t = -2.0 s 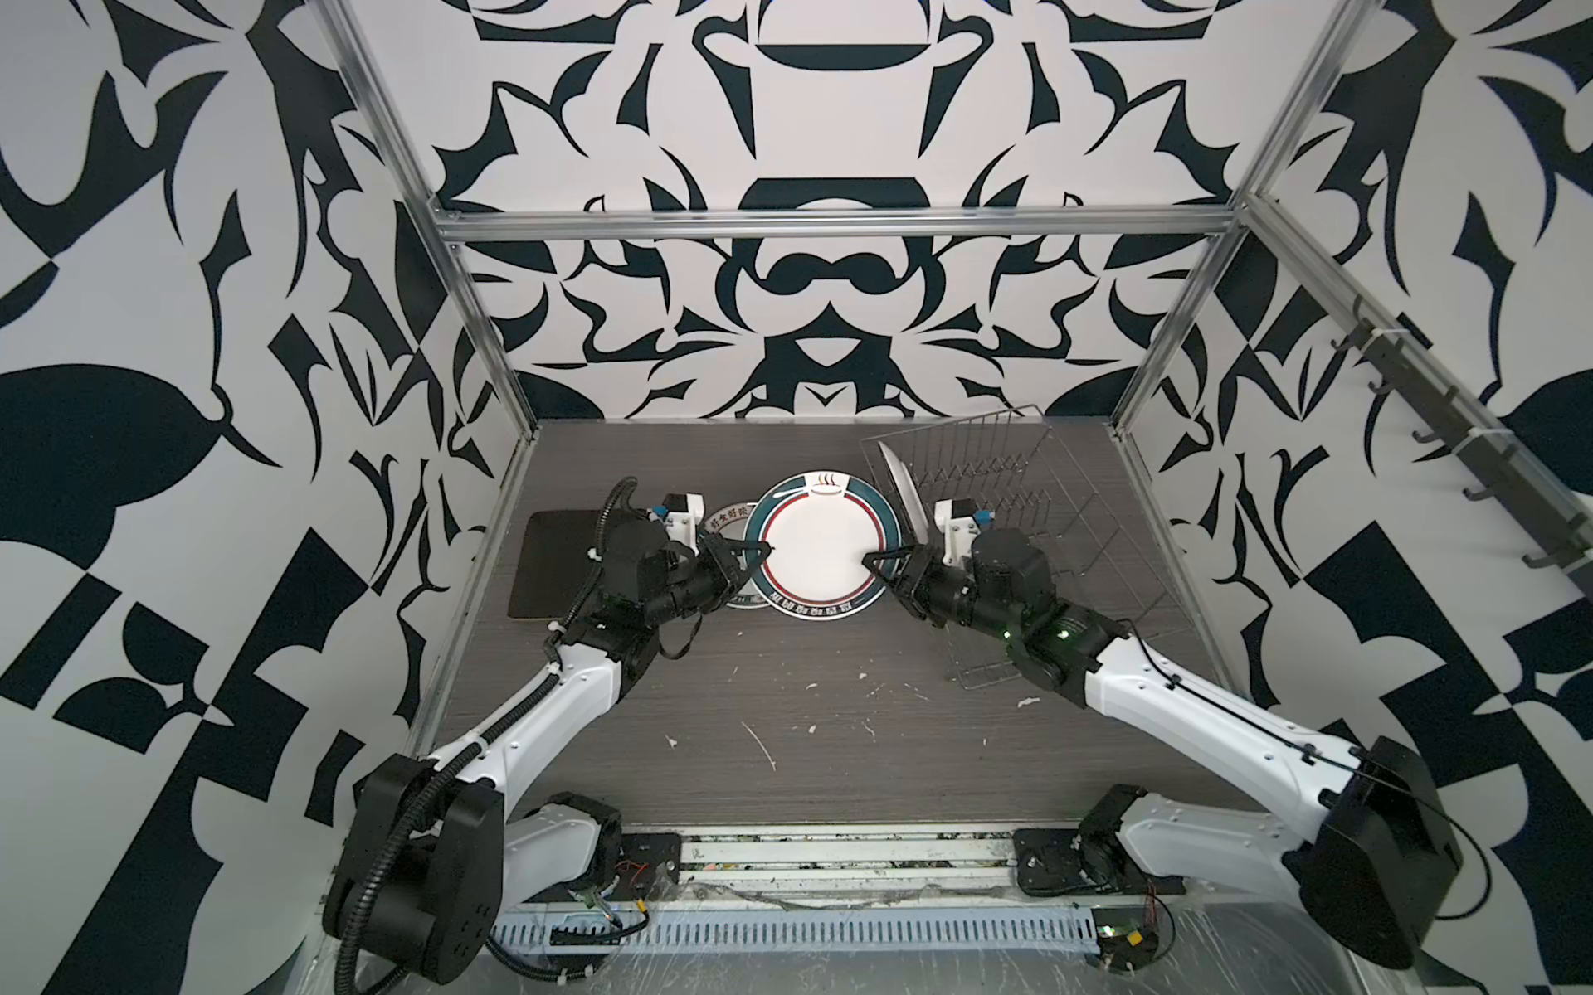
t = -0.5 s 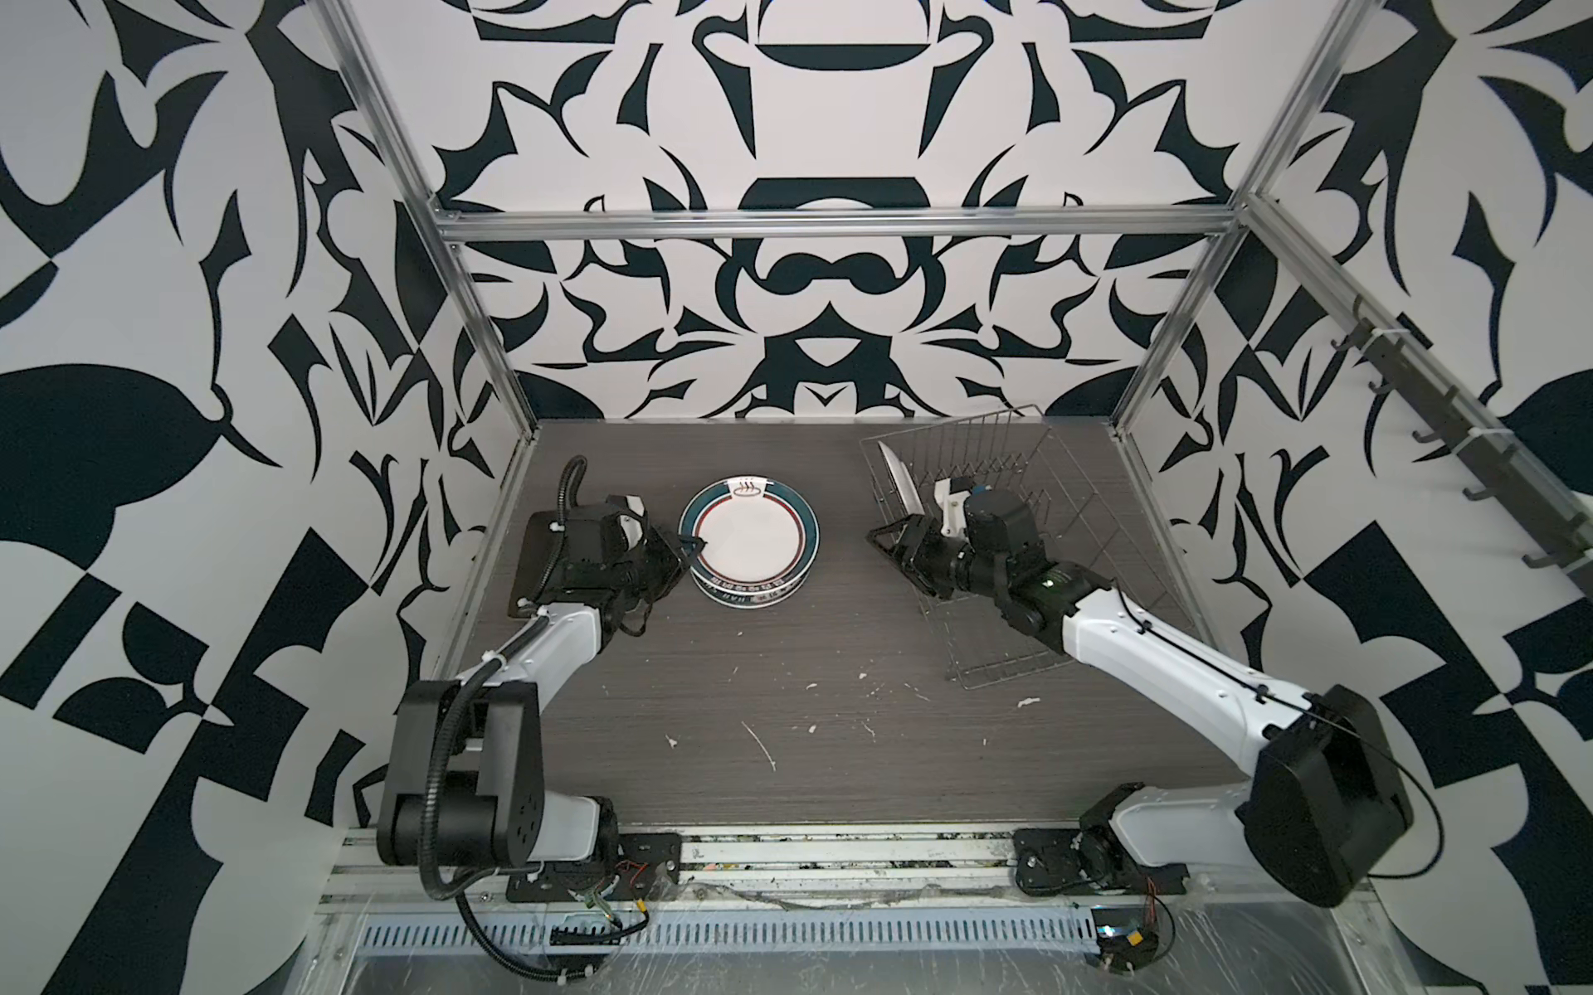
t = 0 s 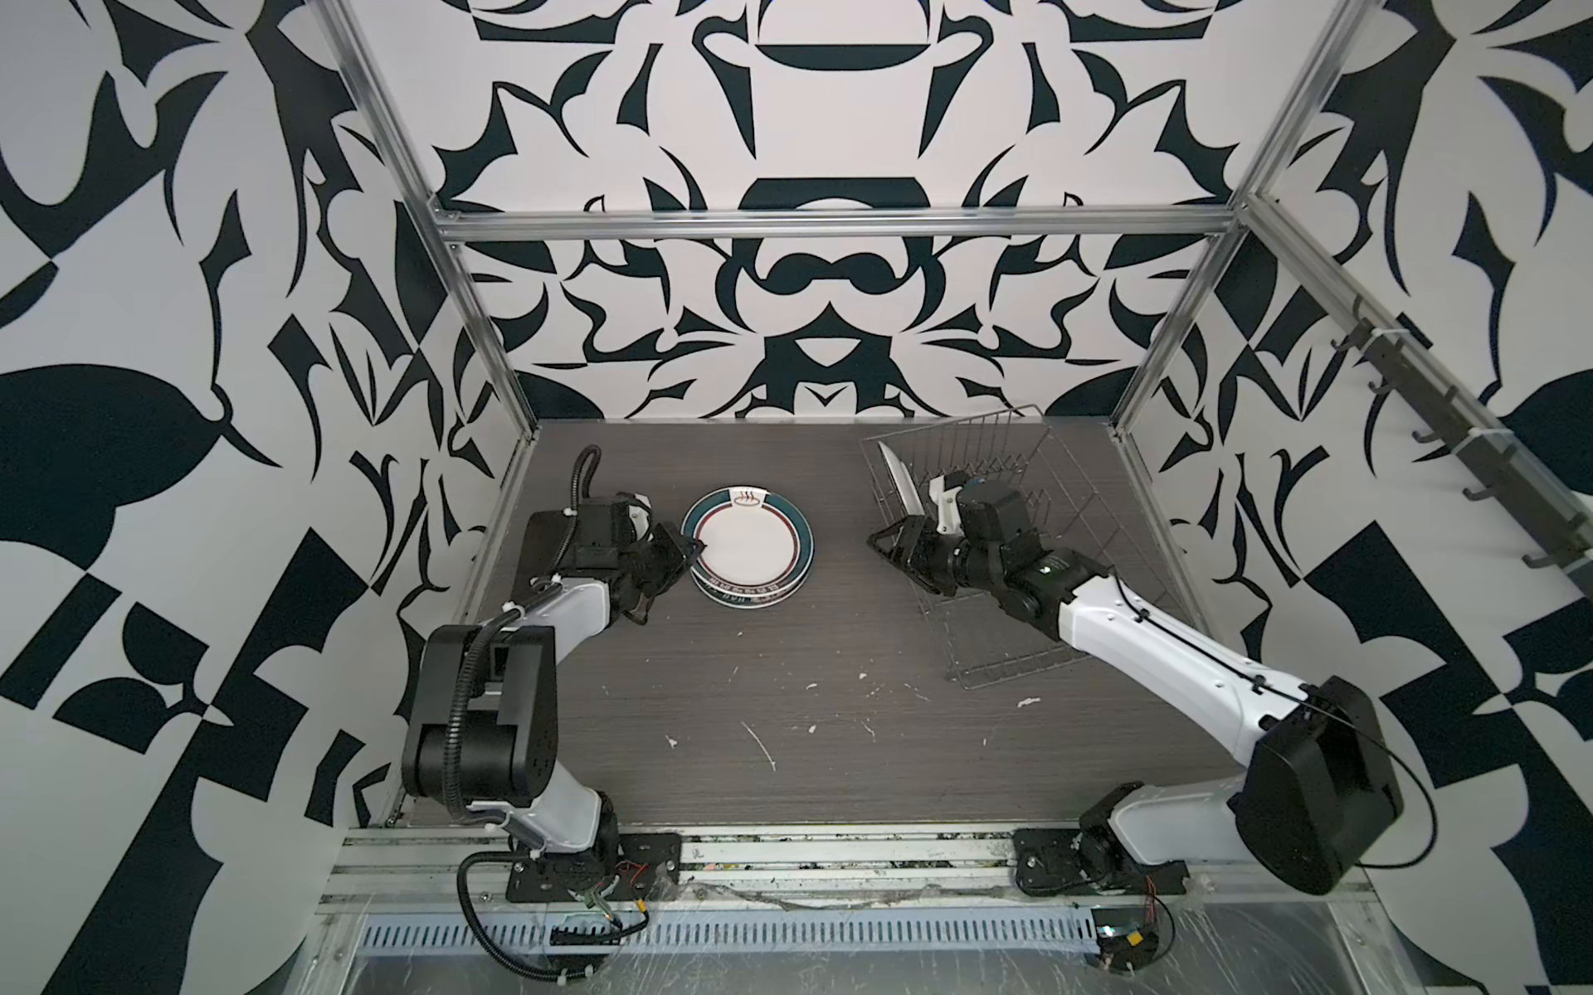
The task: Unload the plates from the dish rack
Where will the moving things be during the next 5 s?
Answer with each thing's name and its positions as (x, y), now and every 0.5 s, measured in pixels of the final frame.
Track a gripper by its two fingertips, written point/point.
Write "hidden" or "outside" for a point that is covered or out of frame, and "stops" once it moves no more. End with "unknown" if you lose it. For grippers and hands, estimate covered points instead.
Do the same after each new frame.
robot's left gripper: (700, 547)/(702, 545) (701, 554)/(703, 551) (703, 554)/(705, 552) (703, 552)/(707, 548) (699, 555)/(712, 542) (694, 554)/(717, 538) (685, 564)/(716, 545) (685, 563)/(723, 543) (686, 564)/(726, 543) (679, 559)/(720, 538) (699, 563)/(735, 540)
robot's right gripper: (869, 541)/(889, 557) (870, 547)/(891, 562) (869, 549)/(890, 564) (868, 548)/(889, 563) (868, 549)/(889, 564) (869, 552)/(891, 567) (872, 551)/(894, 566) (872, 551)/(894, 566) (872, 551)/(894, 566) (890, 525)/(917, 534) (900, 533)/(949, 532)

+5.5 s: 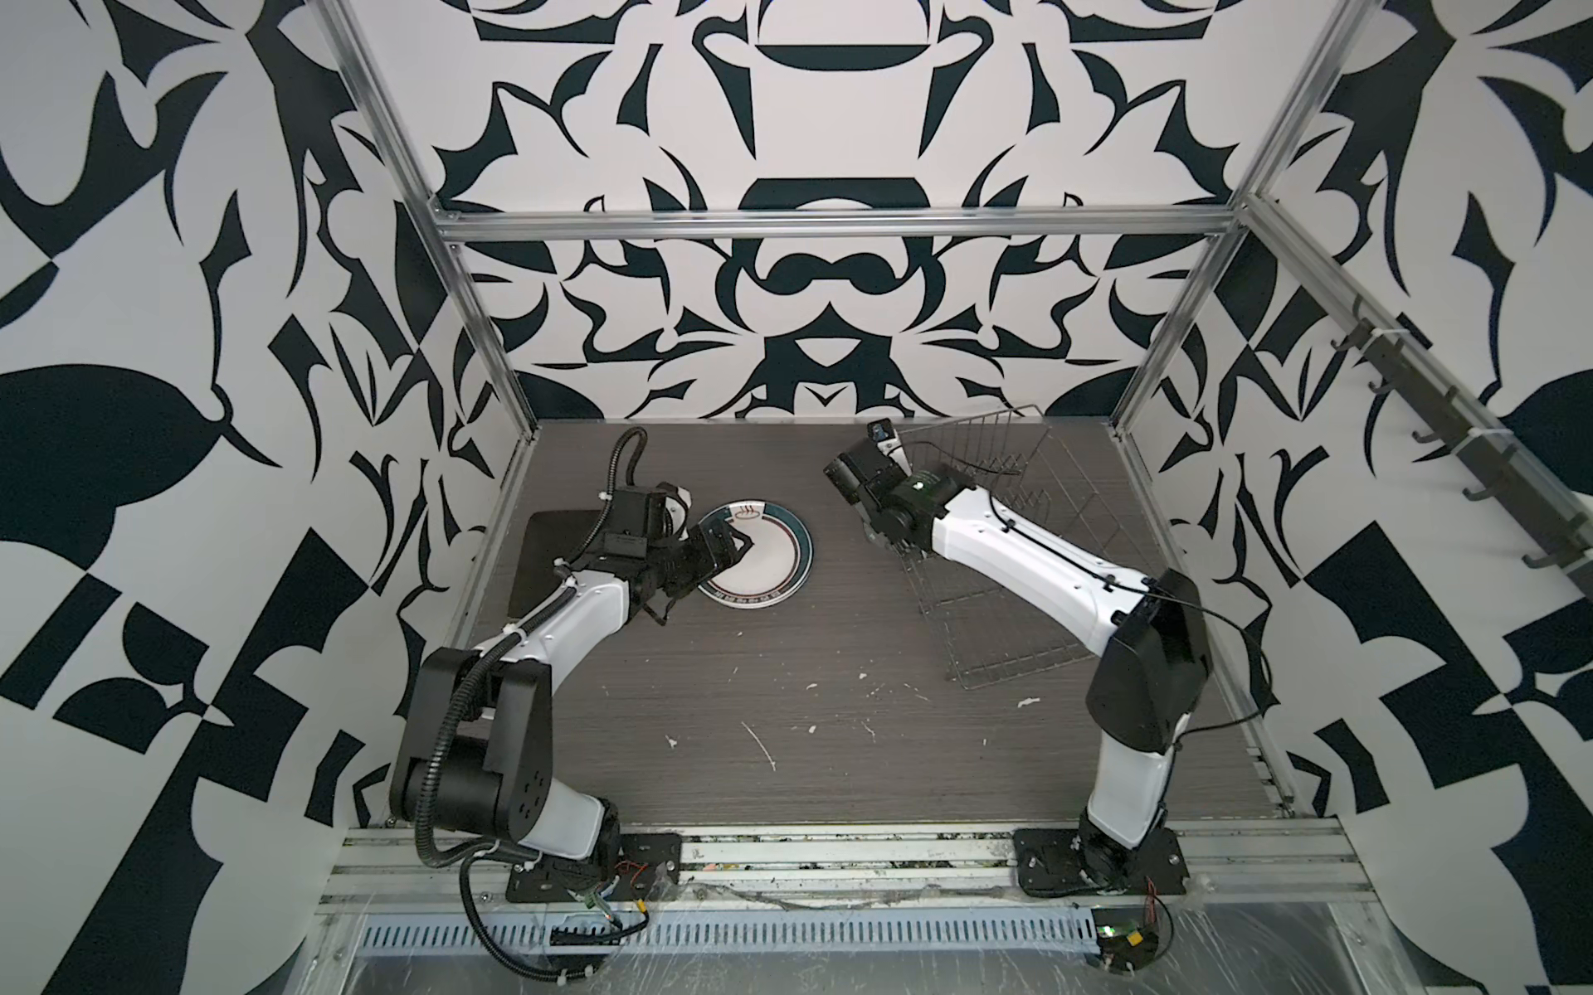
white plate with red characters: (904, 493) (904, 493) (904, 493) (904, 493) (904, 493) (902, 491) (900, 488) (904, 486) (912, 484) (920, 481) (933, 510)
robot's left gripper: (714, 565)/(750, 542) (713, 561)/(749, 539) (713, 562)/(749, 540) (711, 563)/(747, 541) (710, 562)/(746, 539) (709, 561)/(746, 539) (709, 562)/(746, 539) (707, 557)/(744, 535) (702, 554)/(739, 532) (716, 561)/(754, 540) (740, 584)/(773, 561)
robot's right gripper: (890, 505)/(925, 497) (894, 495)/(914, 486) (904, 490)/(914, 484) (909, 485)/(917, 479) (905, 483)/(909, 480) (904, 479)/(906, 477) (900, 477)/(903, 475) (903, 466)/(905, 464) (907, 441)/(910, 439) (948, 450)/(952, 449) (989, 518)/(994, 518)

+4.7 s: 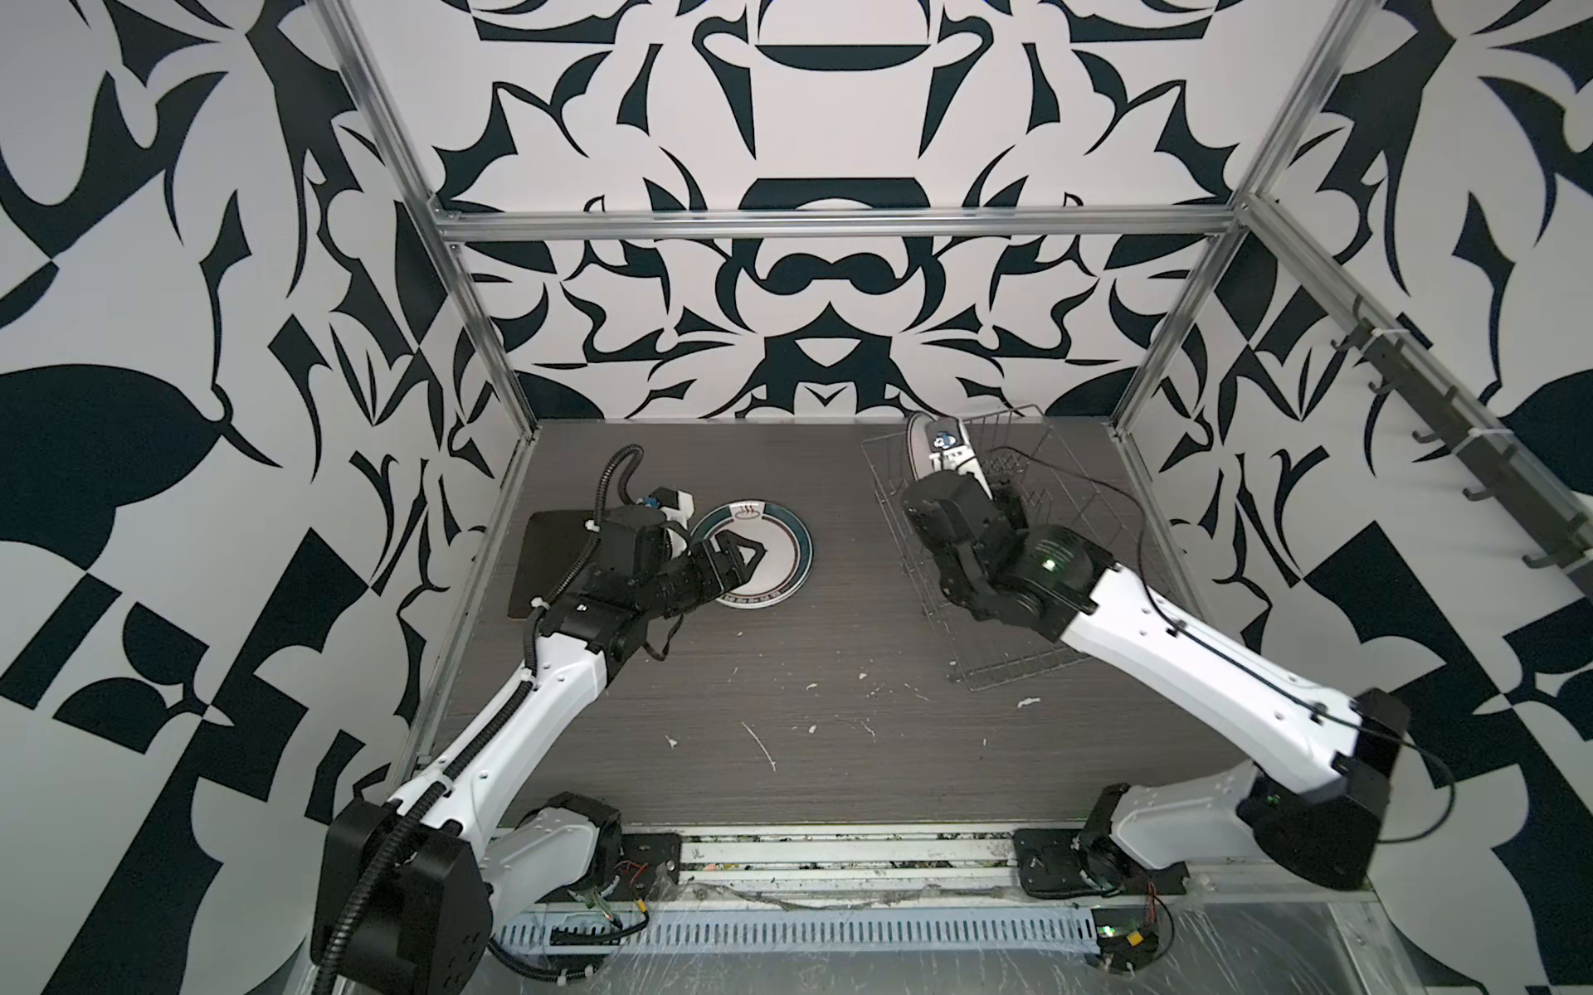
white plate with red characters: (923, 480) (917, 521) (873, 538) (842, 548) (822, 558) (808, 563) (799, 558) (790, 553) (775, 546) (756, 539) (752, 547)
robot's left gripper: (725, 571)/(763, 549) (749, 588)/(778, 564) (755, 587)/(782, 561) (762, 583)/(785, 560) (763, 582)/(780, 564) (758, 579)/(769, 567) (759, 576)/(763, 571) (755, 573)/(757, 570) (727, 551)/(730, 548) (709, 548)/(711, 545) (709, 554)/(712, 551)
robot's right gripper: (970, 479)/(975, 478) (980, 527)/(985, 528) (914, 550)/(918, 551) (889, 553)/(892, 554) (872, 562)/(874, 564) (861, 569)/(863, 571) (856, 567)/(858, 569) (847, 556)/(866, 571) (855, 521)/(879, 545) (837, 509)/(875, 534) (826, 513)/(869, 537)

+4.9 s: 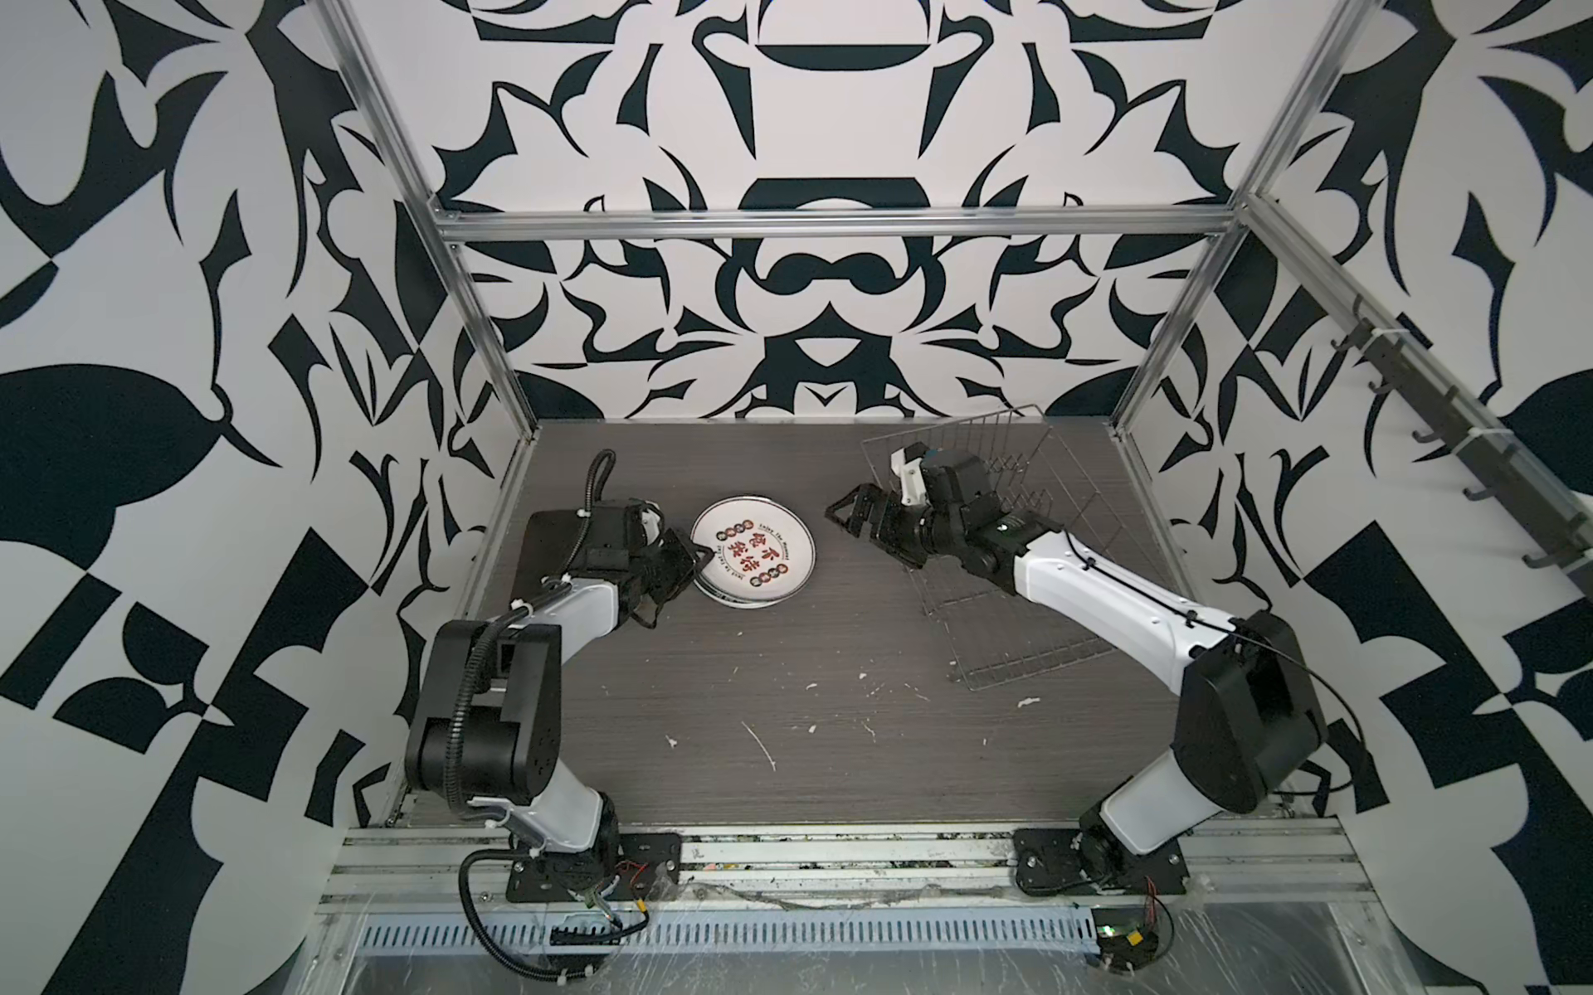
robot's left gripper: (709, 555)/(711, 552) (707, 556)/(710, 553) (707, 553)/(709, 550) (704, 557)/(709, 552) (697, 562)/(711, 548) (689, 563)/(714, 543) (687, 564)/(722, 539) (689, 564)/(727, 537) (691, 561)/(731, 531) (680, 564)/(726, 533) (631, 544)/(687, 522)
robot's right gripper: (827, 514)/(870, 538) (826, 517)/(870, 540) (826, 518)/(870, 542) (827, 520)/(871, 543) (828, 522)/(872, 546) (829, 525)/(873, 548) (829, 525)/(873, 548) (830, 526)/(874, 549) (833, 522)/(877, 545) (838, 520)/(883, 543) (883, 529)/(933, 536)

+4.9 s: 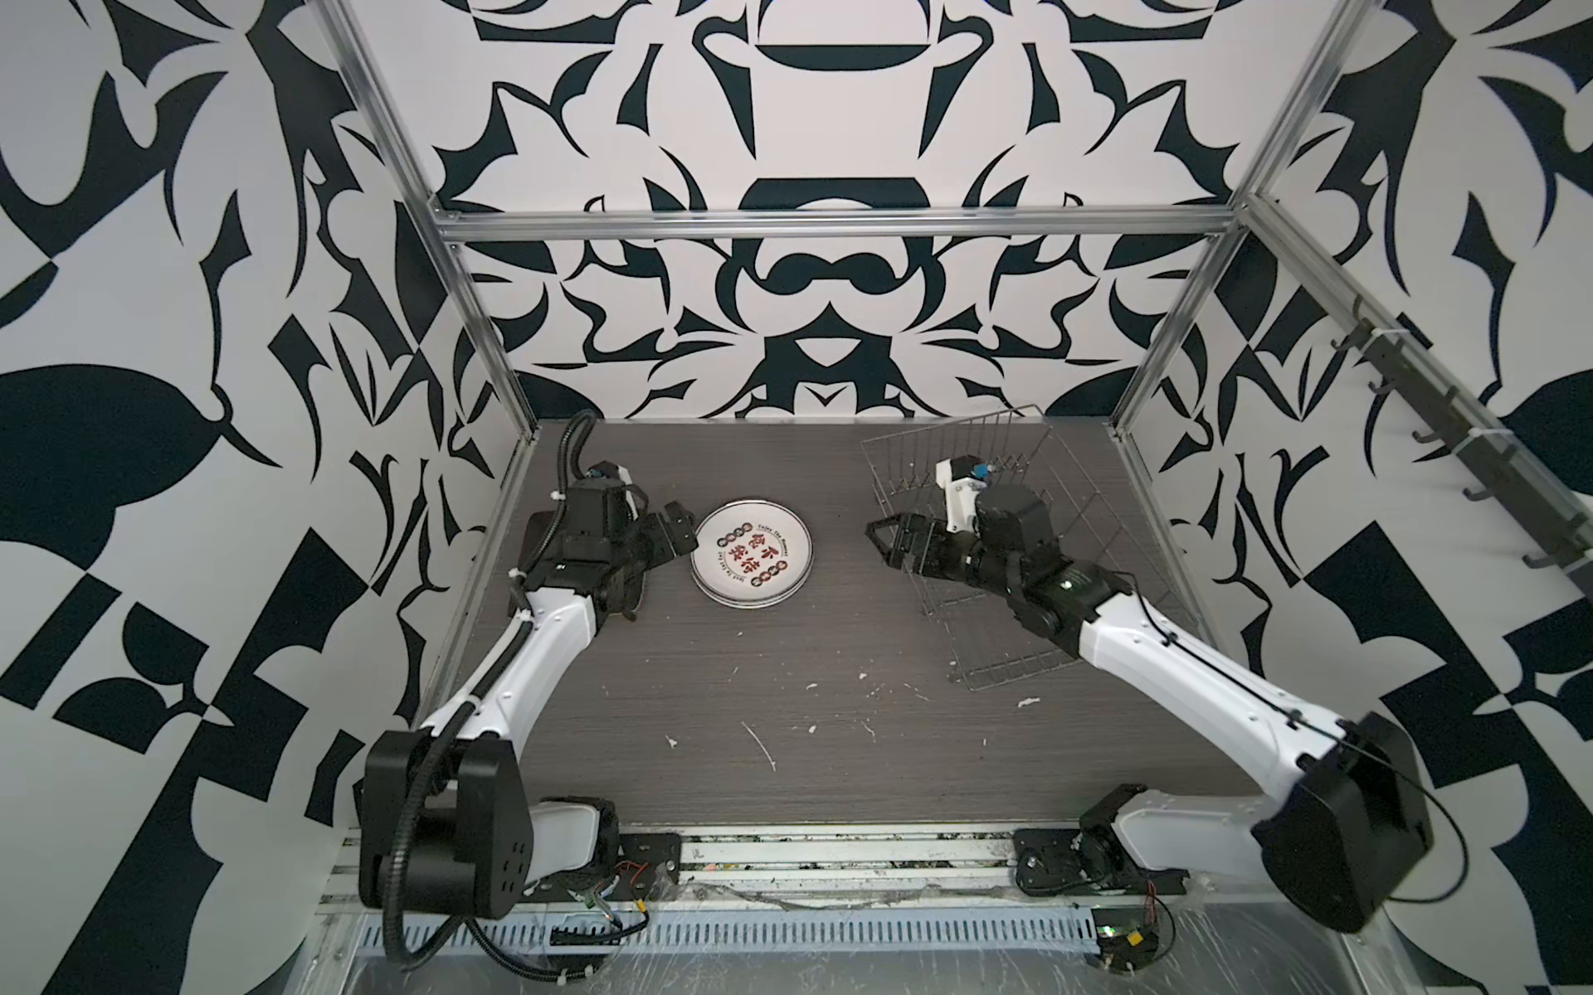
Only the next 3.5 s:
robot's left gripper: (638, 542)/(692, 519) (606, 549)/(668, 534) (595, 563)/(660, 553) (591, 556)/(658, 551) (599, 577)/(662, 574) stops
robot's right gripper: (870, 527)/(918, 537) (956, 535)/(1021, 539) (979, 545)/(1047, 551) (981, 545)/(1050, 550) (979, 546)/(1047, 550) (1001, 546)/(1070, 551) (1005, 576)/(1069, 575) (999, 563)/(1063, 562)

